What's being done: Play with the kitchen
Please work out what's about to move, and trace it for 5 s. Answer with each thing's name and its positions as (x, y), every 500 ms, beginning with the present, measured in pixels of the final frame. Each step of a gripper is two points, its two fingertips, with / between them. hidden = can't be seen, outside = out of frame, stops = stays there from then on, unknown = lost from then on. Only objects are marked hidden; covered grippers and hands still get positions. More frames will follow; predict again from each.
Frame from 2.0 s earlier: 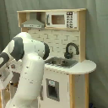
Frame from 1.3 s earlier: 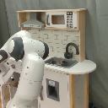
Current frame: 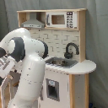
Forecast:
white robot gripper: (16, 71)/(12, 78) (16, 68)/(12, 75) (15, 64)/(12, 71) (14, 61)/(12, 68) (11, 58)/(10, 65) (8, 57)/(7, 64) (4, 56)/(3, 63) (2, 56)/(1, 63) outside outside outside

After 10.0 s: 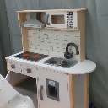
white toy oven door with window: (6, 94) (8, 94) (15, 96) (19, 95) (22, 93) (24, 92) stops
white robot gripper: (1, 85)/(1, 93) (7, 84)/(7, 92) (14, 83)/(14, 91) (20, 80)/(21, 91) (26, 79)/(27, 90) (26, 77)/(28, 89) (22, 75)/(24, 87) (17, 72)/(19, 84) (13, 70)/(14, 81) (9, 67)/(11, 78) (8, 65)/(9, 76)

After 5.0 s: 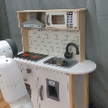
white robot gripper: (8, 65)/(9, 76) (8, 62)/(10, 73) (9, 60)/(10, 71) (10, 55)/(11, 66) (13, 49)/(14, 59) (17, 44)/(18, 54) (23, 42)/(24, 51) (29, 40)/(31, 49) (36, 42)/(38, 49) (42, 44)/(45, 50) (46, 47)/(49, 52)

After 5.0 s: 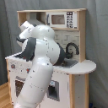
white robot gripper: (46, 47)/(49, 52) (49, 52)/(53, 55) (53, 56)/(57, 59) (53, 59)/(57, 61) (52, 58)/(56, 60) (52, 60)/(55, 61) (53, 62)/(54, 63) (53, 62)/(54, 62) (51, 60)/(52, 60) (48, 56)/(49, 57) (44, 52)/(45, 52)

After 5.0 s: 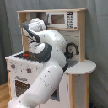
white robot gripper: (44, 52)/(45, 52) (39, 50)/(40, 51) (35, 50)/(36, 51) (33, 51)/(34, 51) (32, 51)/(33, 51) (30, 51)/(31, 52) (29, 52)/(30, 53) (27, 52)/(29, 53) (25, 52)/(28, 54) (24, 51)/(27, 55) (24, 51)/(27, 55)

